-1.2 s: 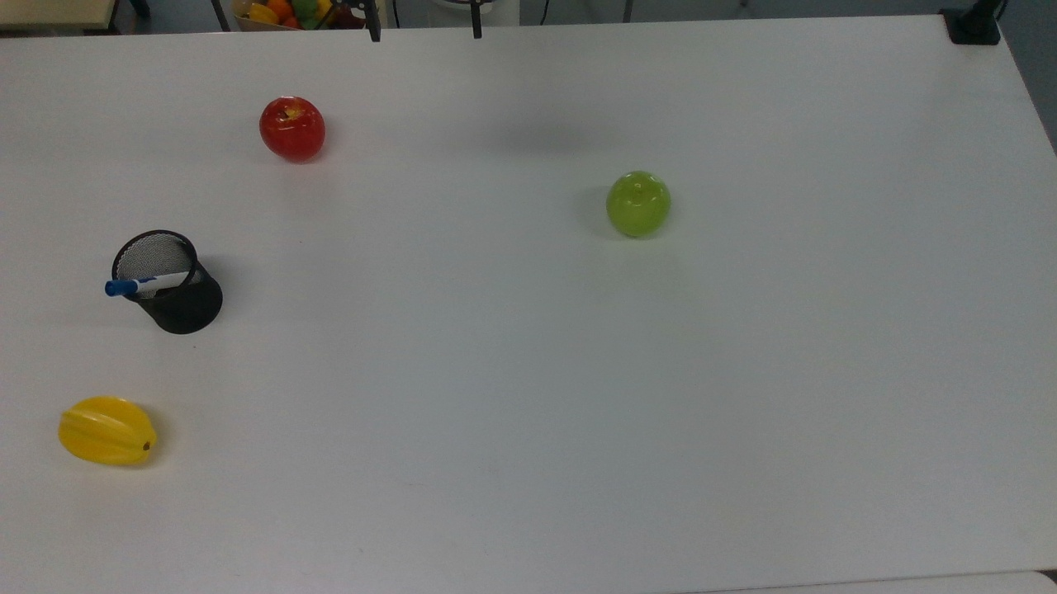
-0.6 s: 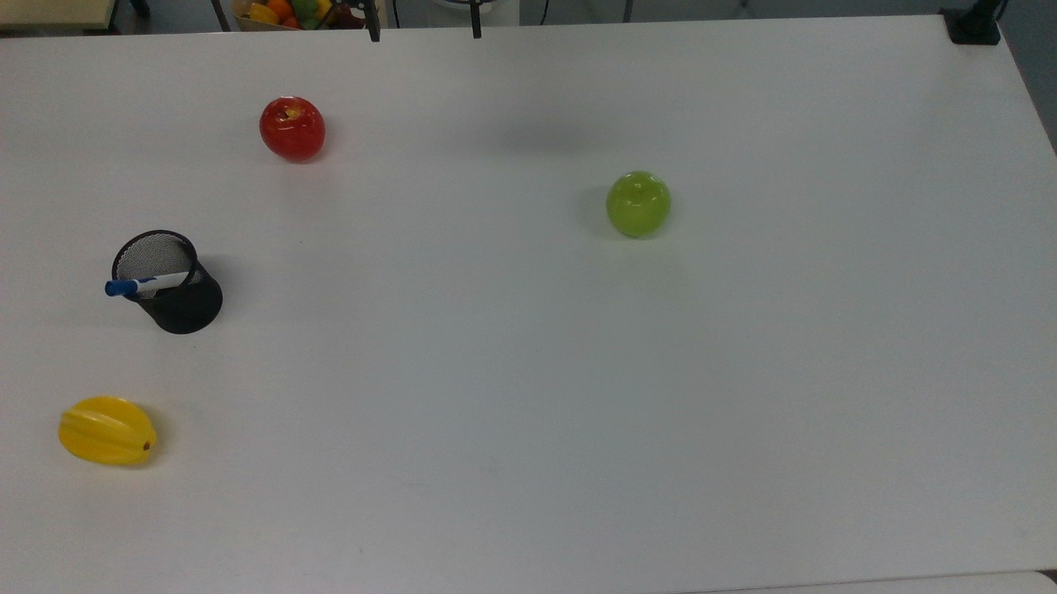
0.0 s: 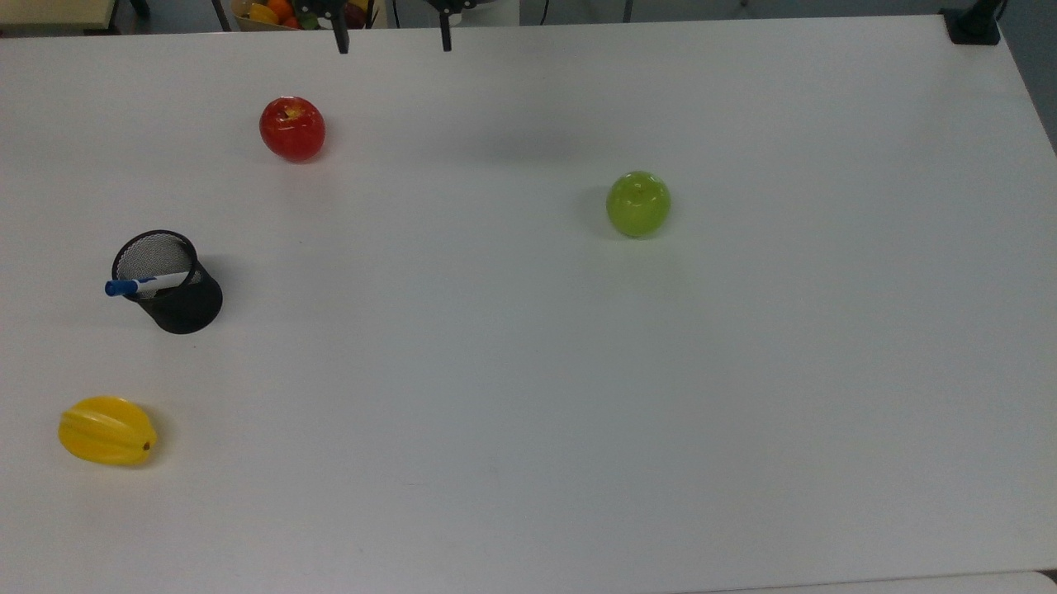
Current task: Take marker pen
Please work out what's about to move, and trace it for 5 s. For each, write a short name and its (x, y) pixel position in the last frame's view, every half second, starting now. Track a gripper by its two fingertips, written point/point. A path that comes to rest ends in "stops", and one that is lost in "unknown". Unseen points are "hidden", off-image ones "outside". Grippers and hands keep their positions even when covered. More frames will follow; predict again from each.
white marker pen with blue cap: (154, 282) (154, 282) (154, 282) (154, 282) (154, 282) (154, 282) (153, 282) (143, 279) (113, 269) (75, 219) (137, 166)
black mesh pen holder: (167, 282) (167, 282) (167, 282) (167, 282) (167, 282) (167, 282) (165, 282) (139, 275) stops
gripper: (345, 53)/(439, 50) (242, 84)/(338, 90) (155, 138)/(250, 155) (95, 206)/(183, 230) (74, 263)/(138, 283) (89, 283)/(131, 297) (96, 294)/(134, 306) (105, 300)/(120, 305) (79, 290)/(94, 295) outside/(12, 217) (77, 167)/(95, 172)

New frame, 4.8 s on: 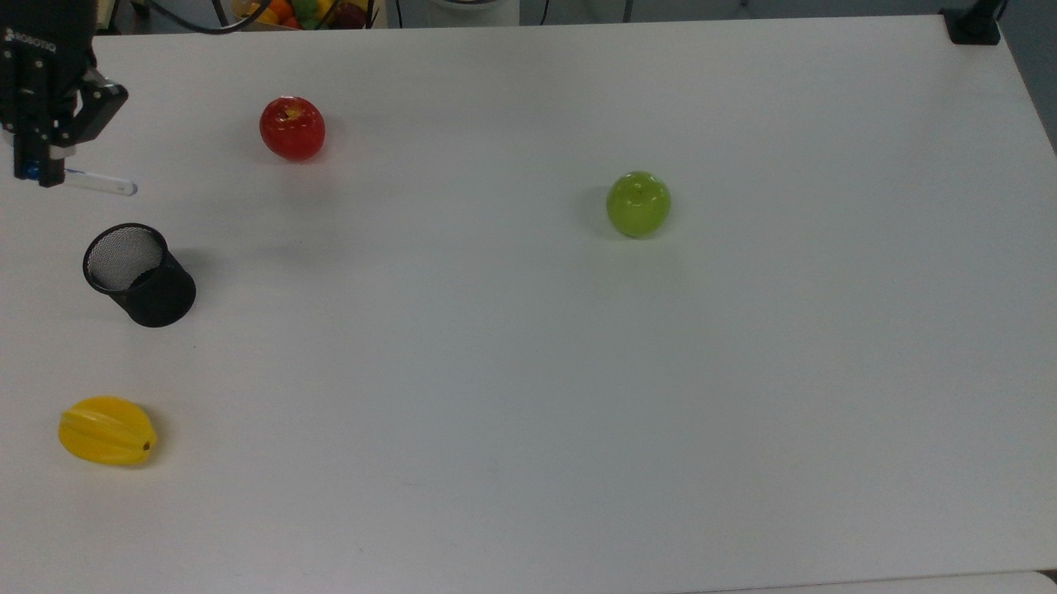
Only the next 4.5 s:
white marker pen with blue cap: (81, 180) (248, 140) (366, 160) (453, 185) (500, 200) (520, 209) (529, 214) stops
gripper: (23, 175)/(41, 181) (220, 159)/(237, 162) (380, 194)/(395, 194) (455, 248)/(469, 247) (512, 256)/(526, 254) (506, 259)/(549, 252) (474, 242)/(548, 230) (398, 98)/(483, 90) outside (337, 20)/(429, 16)

